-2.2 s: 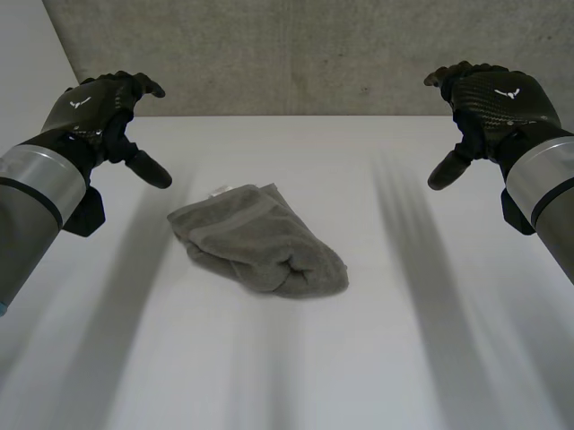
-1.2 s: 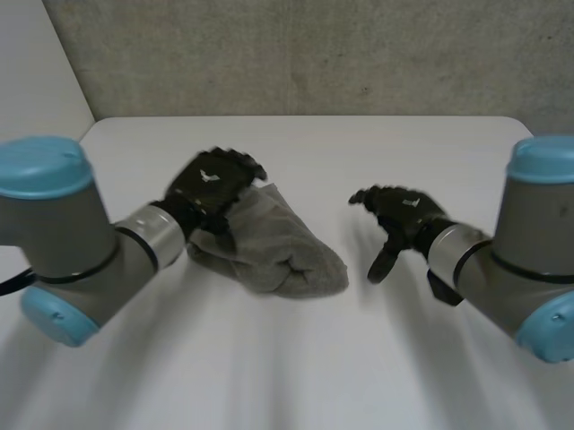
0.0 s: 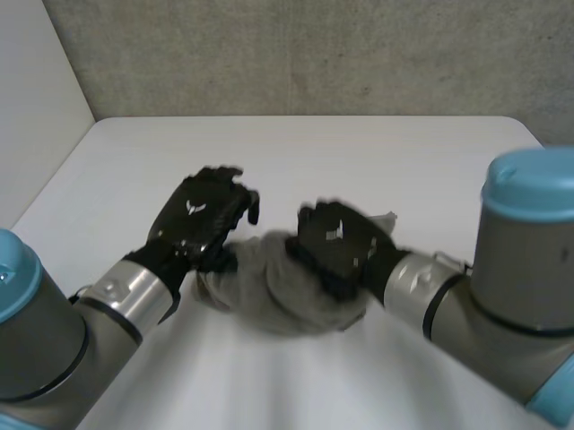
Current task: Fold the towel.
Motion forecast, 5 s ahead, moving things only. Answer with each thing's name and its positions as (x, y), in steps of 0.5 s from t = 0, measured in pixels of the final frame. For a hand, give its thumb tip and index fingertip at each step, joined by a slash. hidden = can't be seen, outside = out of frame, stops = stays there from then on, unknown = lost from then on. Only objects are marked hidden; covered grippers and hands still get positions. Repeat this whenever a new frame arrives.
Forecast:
grey towel: (291, 278) (288, 285) (283, 291) (277, 295) (271, 298) (269, 297) (285, 291) (287, 298) (285, 304) (282, 309) (283, 137)
left robot hand: (233, 267)/(254, 220) (236, 242)/(262, 186) (230, 252)/(263, 195) (218, 285)/(258, 232) (206, 318)/(254, 270) (175, 301)/(221, 245) (187, 313)/(229, 261) (190, 306)/(228, 264) (188, 291)/(219, 259) (187, 273)/(206, 259) (104, 97)/(117, 80)
right robot hand: (328, 288)/(291, 247) (380, 288)/(342, 222) (394, 293)/(359, 220) (382, 301)/(352, 234) (370, 309)/(345, 248) (378, 265)/(358, 240) (393, 254)/(373, 224) (393, 267)/(374, 239) (393, 276)/(371, 248) (392, 279)/(368, 252) (424, 148)/(407, 116)

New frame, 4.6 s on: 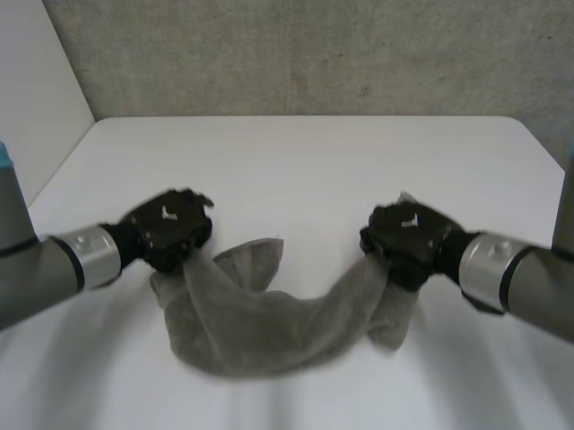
grey towel: (280, 306) (283, 95) (310, 269) (309, 269) (307, 269) (309, 278) (311, 278) (313, 278) (317, 280) (327, 264) (329, 244)
left robot hand: (181, 262)/(197, 249) (85, 56)/(97, 38) (161, 251)/(172, 239) (146, 252)/(158, 240) (133, 248)/(143, 237) (134, 248)/(143, 239) (138, 260)/(148, 247) (143, 271)/(154, 254) (152, 292)/(164, 273) (150, 252)/(163, 235) (146, 194)/(159, 176)
right robot hand: (393, 275)/(368, 248) (432, 116)/(417, 82) (405, 305)/(383, 286) (432, 323)/(401, 262) (431, 333)/(408, 272) (421, 338)/(398, 291) (427, 327)/(406, 289) (434, 316)/(414, 287) (435, 312)/(415, 288) (448, 262)/(427, 240) (455, 209)/(433, 188)

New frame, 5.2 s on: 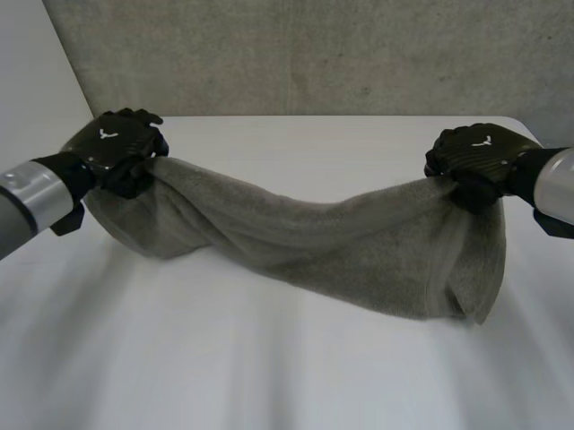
grey towel: (326, 237) (309, 36) (288, 217) (289, 221) (302, 254) (307, 273) (303, 271) (303, 271) (309, 269) (318, 267) (320, 266)
left robot hand: (147, 178)/(159, 159) outside (170, 217)/(181, 196) (91, 198)/(103, 171) (143, 219)/(155, 197) (173, 239)/(196, 206) (158, 249)/(196, 192) (135, 270)/(173, 214) (138, 306)/(171, 257) (147, 308)/(171, 260) (143, 296)/(161, 263)
right robot hand: (454, 195)/(431, 175) outside (423, 228)/(405, 206) (491, 210)/(470, 176) (461, 228)/(442, 202) (445, 243)/(422, 205) (457, 250)/(427, 183) (471, 280)/(444, 221) (486, 308)/(463, 272) (508, 289)/(489, 255) (512, 290)/(496, 260)

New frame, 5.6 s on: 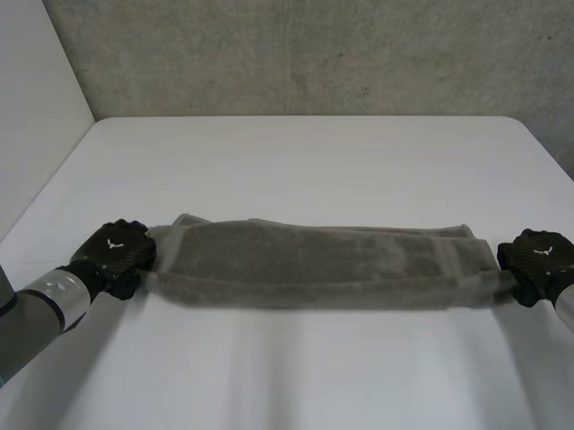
grey towel: (323, 265) (320, 273) (331, 272) (325, 274) (306, 277) (302, 278) (302, 278) (295, 279) (285, 280) (275, 281) (269, 284)
left robot hand: (137, 282)/(149, 266) (136, 296)/(153, 271) (134, 297)/(156, 246) (138, 292)/(161, 227) (144, 285)/(169, 217) (160, 270)/(187, 200) (214, 282)/(243, 210) (211, 273)/(238, 199) (195, 257)/(216, 183) (179, 242)/(195, 167) (191, 266)/(205, 195)
right robot hand: (517, 292)/(503, 266) (512, 317)/(495, 274) (551, 288)/(536, 256) (459, 280)/(439, 251) (272, 295)/(242, 259) (310, 272)/(262, 201) (396, 316)/(368, 274) (366, 326)/(334, 280) (306, 326)/(264, 270) (247, 327)/(195, 260) (254, 324)/(213, 254)

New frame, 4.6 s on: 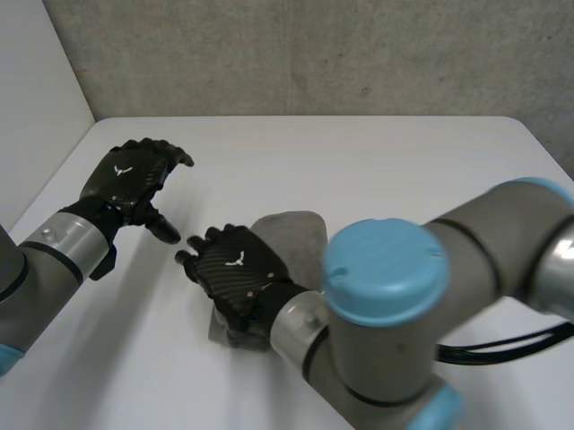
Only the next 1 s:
grey towel: (274, 281) (268, 285) (262, 289)
left robot hand: (176, 239)/(191, 164) (194, 272)/(209, 202) (213, 306)/(226, 241)
right robot hand: (235, 327)/(181, 258) (258, 323)/(220, 253) (281, 320)/(260, 248)

